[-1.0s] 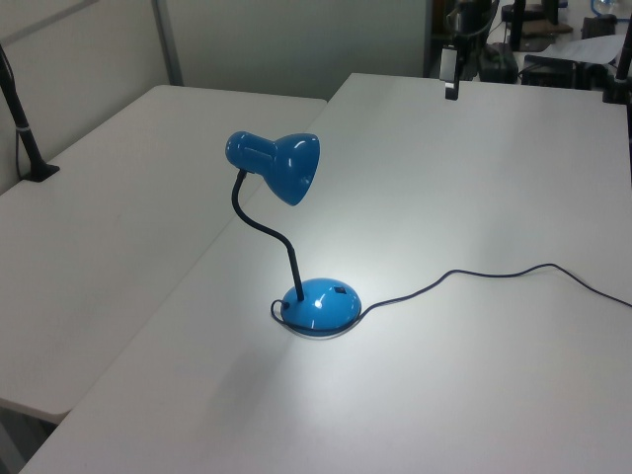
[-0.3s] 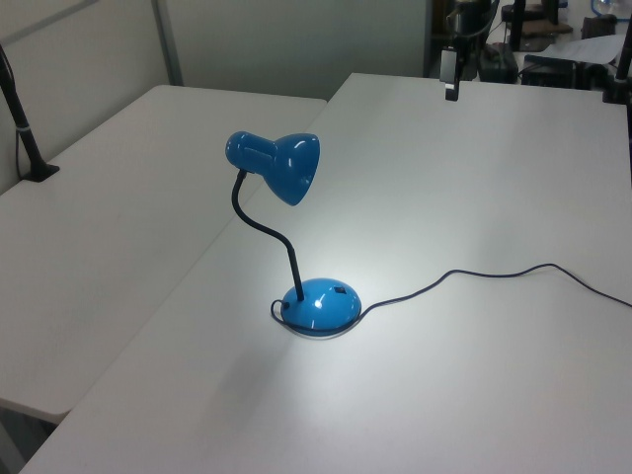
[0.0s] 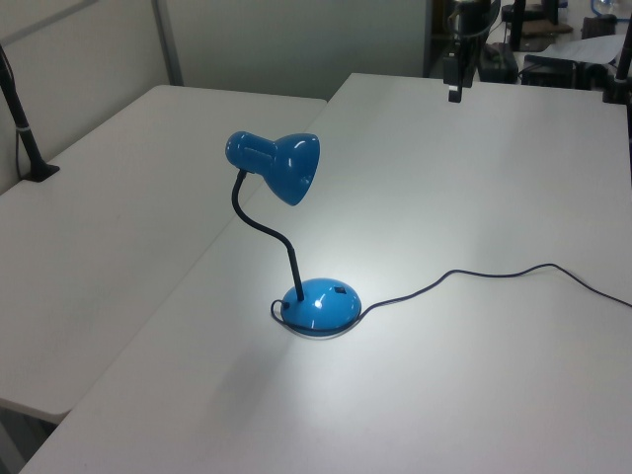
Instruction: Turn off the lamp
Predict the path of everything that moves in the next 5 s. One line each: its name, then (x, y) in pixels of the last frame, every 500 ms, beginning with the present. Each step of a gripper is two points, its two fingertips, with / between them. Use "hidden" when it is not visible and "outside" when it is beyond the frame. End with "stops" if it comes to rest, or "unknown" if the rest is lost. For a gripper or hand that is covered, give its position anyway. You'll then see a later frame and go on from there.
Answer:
gripper: (467, 86)/(455, 101) (460, 98)/(460, 99) (451, 131)/(451, 131) (400, 209)/(400, 209) (365, 257)/(366, 258) (354, 275)/(354, 275) (350, 286)/(350, 286) (348, 290)/(348, 290) (351, 292)/(351, 293) (410, 227)/(410, 227) (461, 116)/(461, 116)

